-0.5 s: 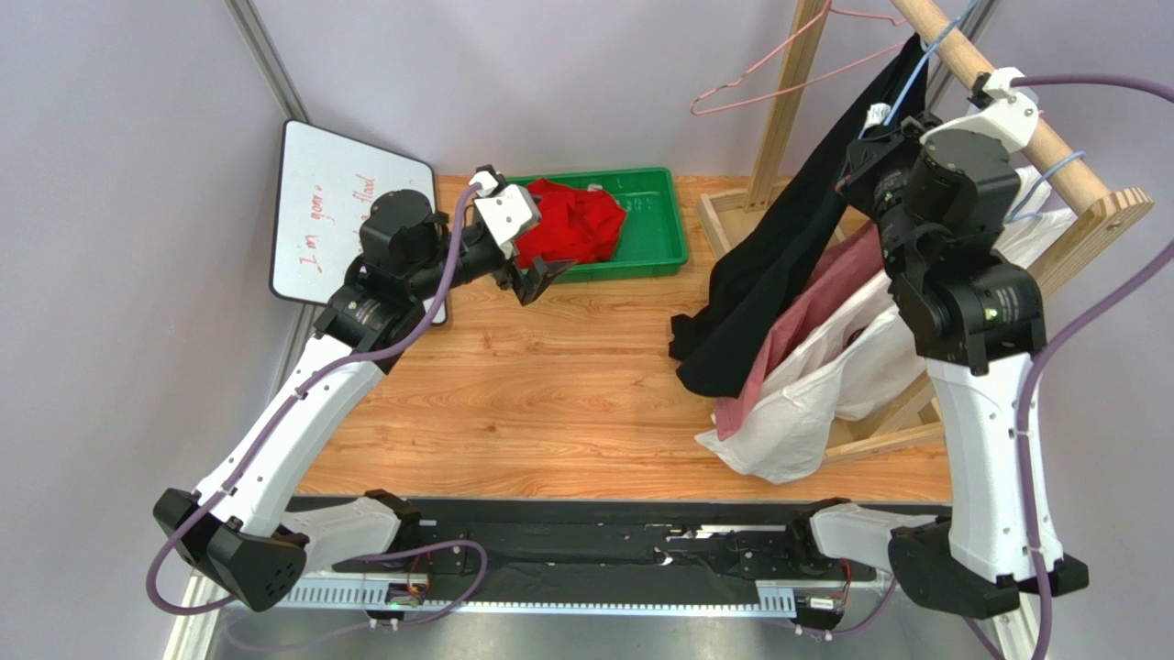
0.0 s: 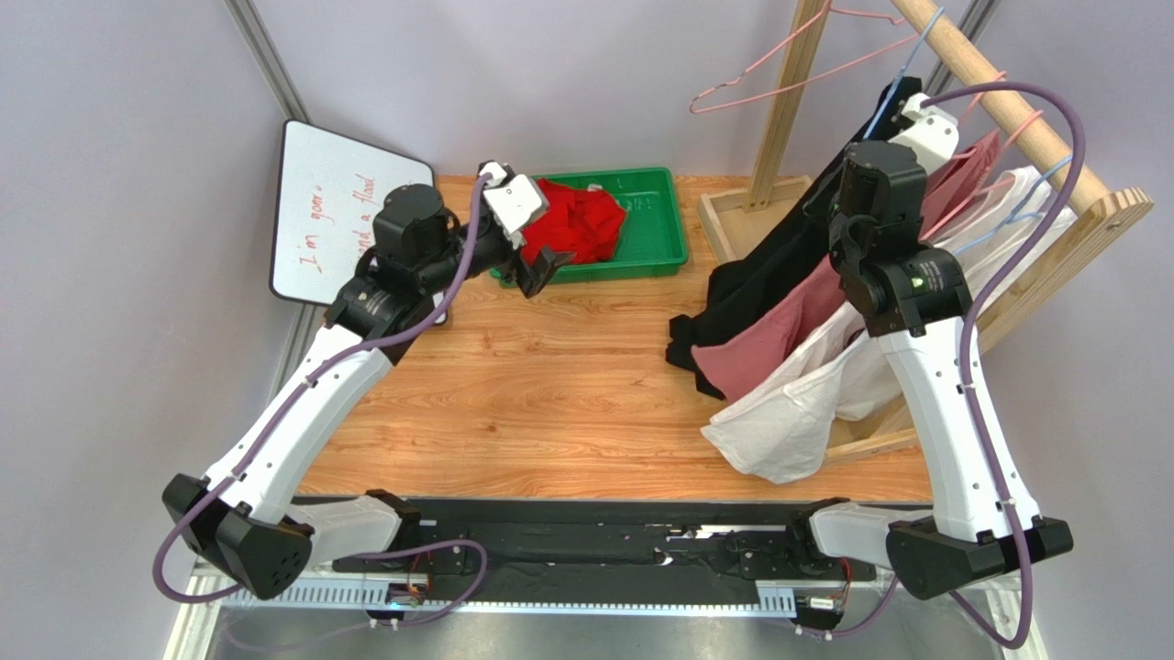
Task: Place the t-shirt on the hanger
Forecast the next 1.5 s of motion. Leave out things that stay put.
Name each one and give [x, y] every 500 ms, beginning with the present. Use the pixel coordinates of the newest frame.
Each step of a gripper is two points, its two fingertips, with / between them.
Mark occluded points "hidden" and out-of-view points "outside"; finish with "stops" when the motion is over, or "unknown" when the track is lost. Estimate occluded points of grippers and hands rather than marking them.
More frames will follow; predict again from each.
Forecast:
robot's left gripper: [539, 199]/[574, 250] [505, 206]/[546, 227] [453, 224]/[496, 241] [397, 297]/[450, 316]
robot's right gripper: [832, 183]/[836, 185] [787, 205]/[855, 213] [721, 280]/[774, 242] [646, 345]/[677, 301]

